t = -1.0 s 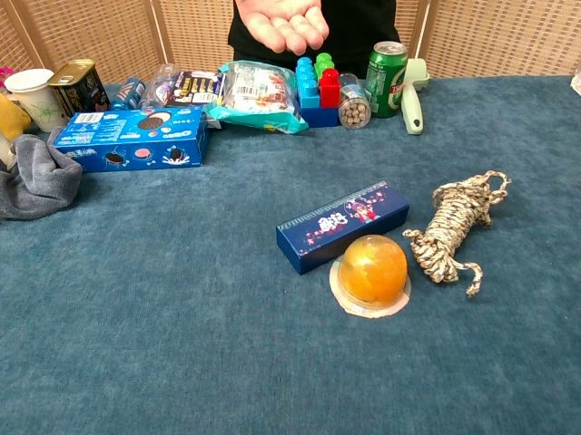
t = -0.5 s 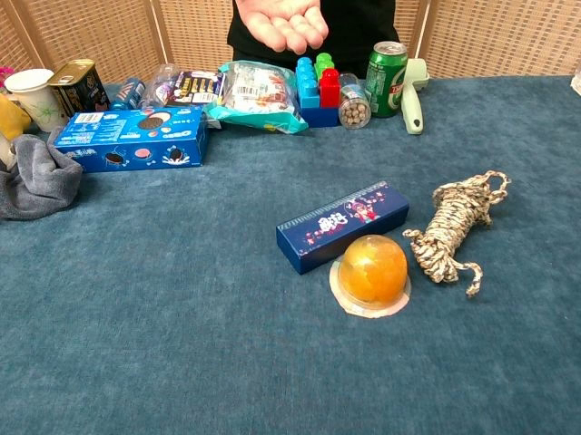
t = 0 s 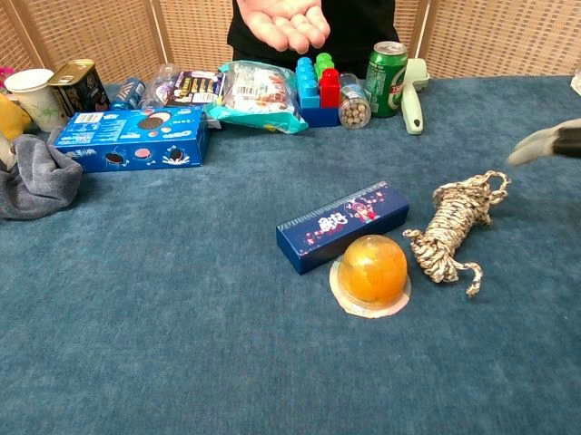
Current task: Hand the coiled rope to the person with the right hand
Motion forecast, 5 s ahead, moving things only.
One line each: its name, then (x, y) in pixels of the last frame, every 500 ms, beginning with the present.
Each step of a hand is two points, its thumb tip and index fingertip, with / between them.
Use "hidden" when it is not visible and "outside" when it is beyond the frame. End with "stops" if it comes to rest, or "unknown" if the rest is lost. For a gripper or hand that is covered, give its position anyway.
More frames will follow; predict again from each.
coiled beige rope: (456, 224) (456, 224) (454, 224) (450, 222) (481, 185) (558, 91) (556, 4) hidden (370, 8) (304, 22) (288, 18)
right robot hand: (579, 234)/(509, 161) (543, 243)/(455, 169) (499, 236)/(432, 185) (467, 222)/(434, 201) (503, 178)/(478, 163) (579, 113)/(556, 96) outside outside outside outside outside
human hand on the left: (240, 0)/(282, 48) (239, 0)/(282, 51) (240, 0)/(284, 51) (241, 0)/(284, 49) (243, 0)/(287, 48) (249, 0)/(294, 51) (264, 0)/(310, 53) (286, 0)/(331, 46) (297, 0)/(345, 34) (287, 0)/(342, 31) (272, 0)/(326, 26)

